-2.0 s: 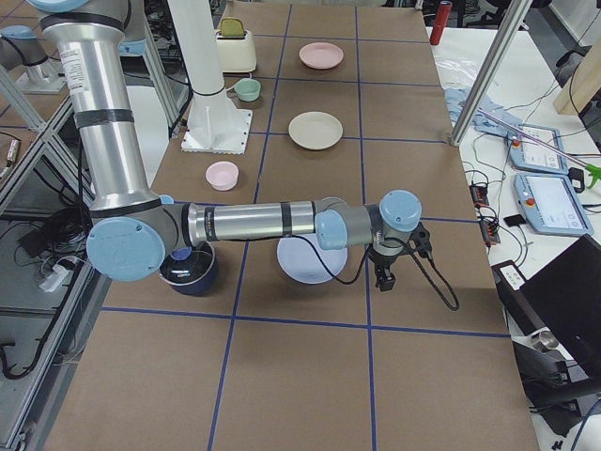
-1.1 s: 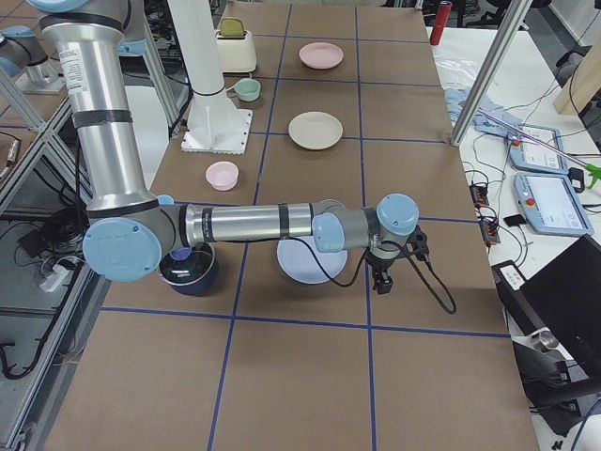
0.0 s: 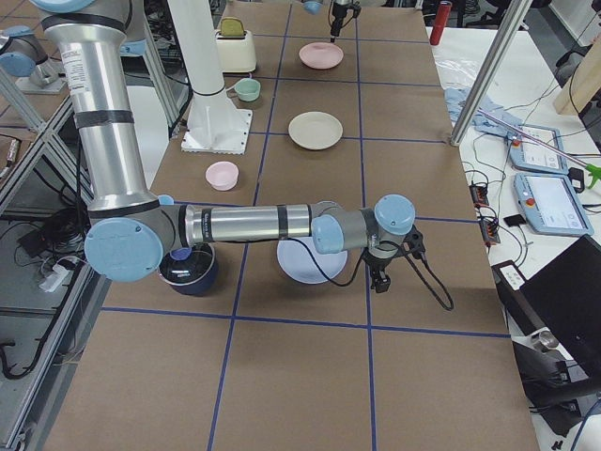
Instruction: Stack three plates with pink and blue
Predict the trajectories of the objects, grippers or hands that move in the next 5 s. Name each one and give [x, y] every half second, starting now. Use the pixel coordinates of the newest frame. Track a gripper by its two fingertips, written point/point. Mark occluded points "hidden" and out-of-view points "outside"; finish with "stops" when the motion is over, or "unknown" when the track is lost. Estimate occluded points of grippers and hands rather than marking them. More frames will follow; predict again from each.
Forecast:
pink plate: [321, 55] [321, 55] [322, 57] [324, 59] [329, 61] [323, 92] [317, 119] [315, 126] stops
left gripper: [332, 42]/[333, 39] [327, 49]/[329, 46] [327, 50]/[329, 47] [328, 50]/[329, 47] [331, 47]/[332, 44] [323, 77]/[325, 74] [318, 98]/[319, 95] [322, 90]/[325, 88] [328, 75]/[333, 74] [333, 63]/[339, 63] [332, 61]/[338, 61]
right gripper: [377, 292]/[386, 290] [377, 292]/[385, 290] [376, 292]/[385, 290] [376, 291]/[384, 289] [377, 288]/[385, 287] [377, 288]/[385, 287] [376, 288]/[384, 287] [365, 290]/[373, 288] [352, 291]/[360, 289] [341, 291]/[349, 289] [339, 285]/[346, 283]

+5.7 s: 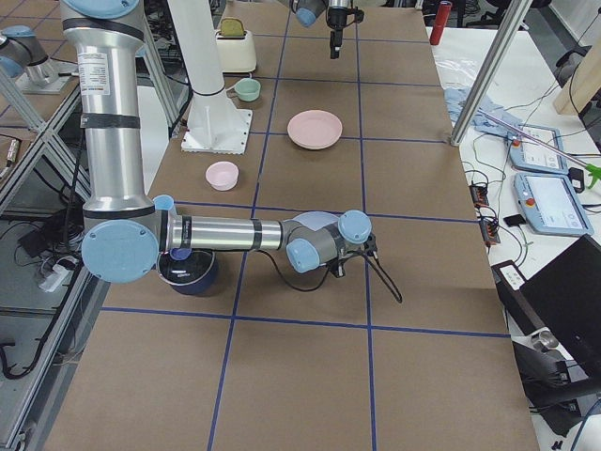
light blue plate: [316, 241] [316, 192] [316, 144] [315, 120] [315, 124] stops
left gripper: [332, 58]/[337, 58] [334, 55]/[339, 55] [336, 51]/[342, 51] [337, 49]/[343, 49] [338, 49]/[343, 49] [339, 46]/[345, 46] [345, 34]/[352, 30] [350, 22]/[357, 16] [351, 18]/[356, 14] [351, 13]/[355, 12] [351, 10]/[354, 10]
right gripper: [336, 277]/[343, 275] [335, 218]/[341, 216] [335, 159]/[339, 157] [335, 130]/[338, 128] [335, 137]/[339, 134] [337, 153]/[341, 150] [344, 210]/[349, 209] [350, 257]/[357, 257] [353, 270]/[360, 270] [356, 283]/[363, 283] [358, 291]/[365, 291]

